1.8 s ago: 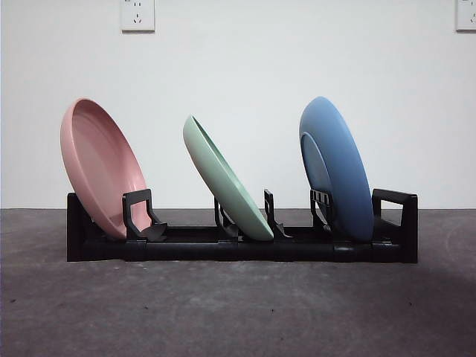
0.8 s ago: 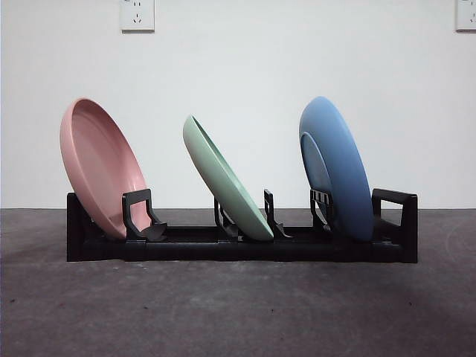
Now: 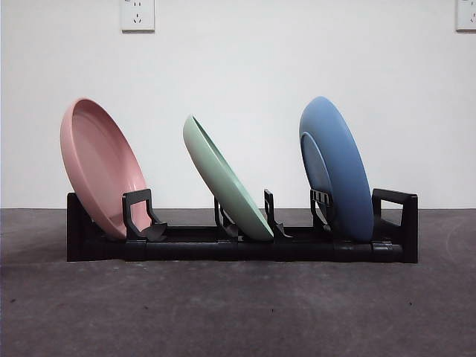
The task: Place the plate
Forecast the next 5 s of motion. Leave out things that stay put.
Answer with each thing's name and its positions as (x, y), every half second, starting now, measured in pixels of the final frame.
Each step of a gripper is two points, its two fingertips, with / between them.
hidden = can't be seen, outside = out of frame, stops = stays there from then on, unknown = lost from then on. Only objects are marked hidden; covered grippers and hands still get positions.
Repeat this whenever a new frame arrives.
blue plate: (336, 169) (336, 169) (336, 169) (336, 169) (331, 163) (356, 48) (426, 59) (337, 157) (239, 254) (234, 280) (227, 298)
right gripper: outside outside (402, 42)/(451, 73) (314, 94)/(348, 117) (306, 110)/(315, 112) outside outside outside (192, 265)/(201, 248) (195, 317)/(211, 294) (230, 215)/(257, 205)

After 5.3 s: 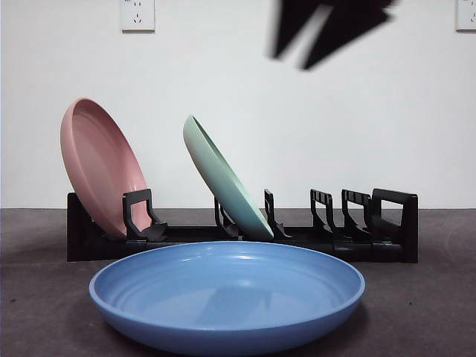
pink plate: (104, 169) (104, 169) (104, 169) (104, 169) (96, 146) (96, 78) (98, 29) (94, 60) (116, 126) (158, 205) (197, 264)
left gripper: outside outside (46, 77)/(92, 73) (55, 109)/(99, 113) (60, 96)/(79, 100) outside outside outside (8, 103)/(20, 90) (44, 185)/(61, 176) (79, 251)/(103, 244)

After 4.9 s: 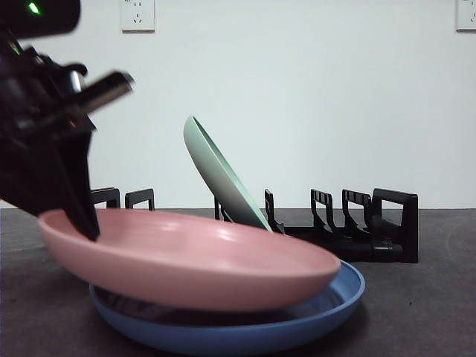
pink plate: (189, 260) (216, 276) (225, 280) stops
green plate: (226, 180) (226, 180) (226, 180) (226, 180) (226, 180) (226, 180) (229, 181) (236, 92) (256, 27) (257, 76) (230, 177)
left gripper: (77, 244)/(95, 239) (84, 268)/(123, 255) (45, 134)/(89, 110) outside outside outside outside outside outside outside outside
right gripper: outside outside outside (394, 38)/(427, 61) (247, 53)/(277, 76) (172, 109)/(205, 126) (184, 144)/(199, 141) outside outside outside (259, 209)/(270, 186)

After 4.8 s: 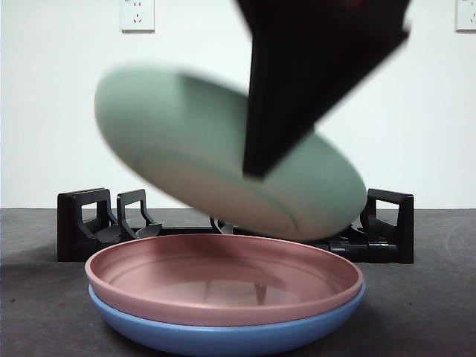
green plate: (231, 154) (229, 217) (228, 267) stops
right gripper: (253, 177)/(268, 160) (270, 264)/(274, 232) (263, 299)/(261, 266) (300, 176)/(318, 170) (416, 110)/(446, 108) outside outside outside outside outside outside

